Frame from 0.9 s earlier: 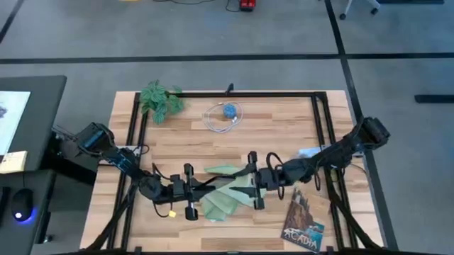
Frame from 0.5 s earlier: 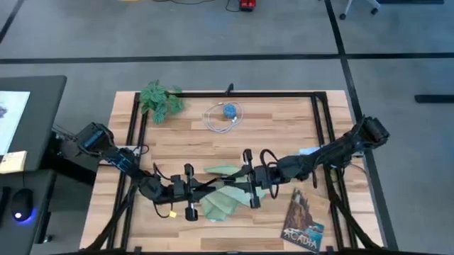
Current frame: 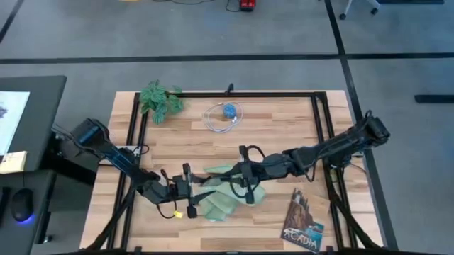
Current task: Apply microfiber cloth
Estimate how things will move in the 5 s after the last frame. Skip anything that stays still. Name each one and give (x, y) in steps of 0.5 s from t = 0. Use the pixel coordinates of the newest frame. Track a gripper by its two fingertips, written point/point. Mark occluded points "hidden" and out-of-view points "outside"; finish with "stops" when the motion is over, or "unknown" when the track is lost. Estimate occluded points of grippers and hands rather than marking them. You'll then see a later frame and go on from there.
black smartphone: (212, 182) (211, 178) (200, 170) (189, 161) (188, 155) (189, 154) (193, 159) stops
left gripper: (215, 191)/(211, 178) (217, 184)/(214, 174) (205, 178)/(202, 169) (193, 171)/(190, 164) (187, 164)/(185, 157) (188, 163)/(188, 154) (191, 166)/(193, 157) (187, 156)/(188, 148) (182, 147)/(181, 139) (180, 150)/(180, 140) (180, 150)/(180, 140)
right gripper: (220, 179)/(219, 176) (219, 177)/(218, 174) (225, 180)/(223, 171) (230, 183)/(228, 169) (233, 184)/(231, 169) (236, 186)/(235, 172) (241, 188)/(241, 174) (267, 171)/(266, 160) (294, 154)/(292, 146) (304, 160)/(301, 152) (305, 153)/(304, 147)

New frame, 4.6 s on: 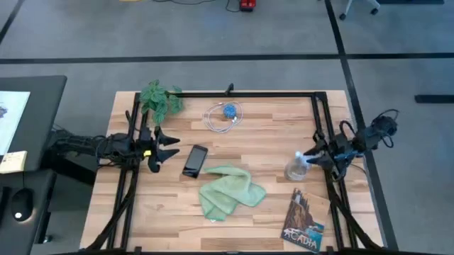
clear spray bottle: (298, 167) (299, 169) (299, 171) (297, 173) (295, 176) stops
right gripper: (306, 161)/(303, 154) (305, 151)/(304, 145) (305, 142)/(305, 137) (299, 148)/(299, 144) (294, 153)/(294, 151) (288, 159)/(288, 158) (286, 151)/(286, 149) stops

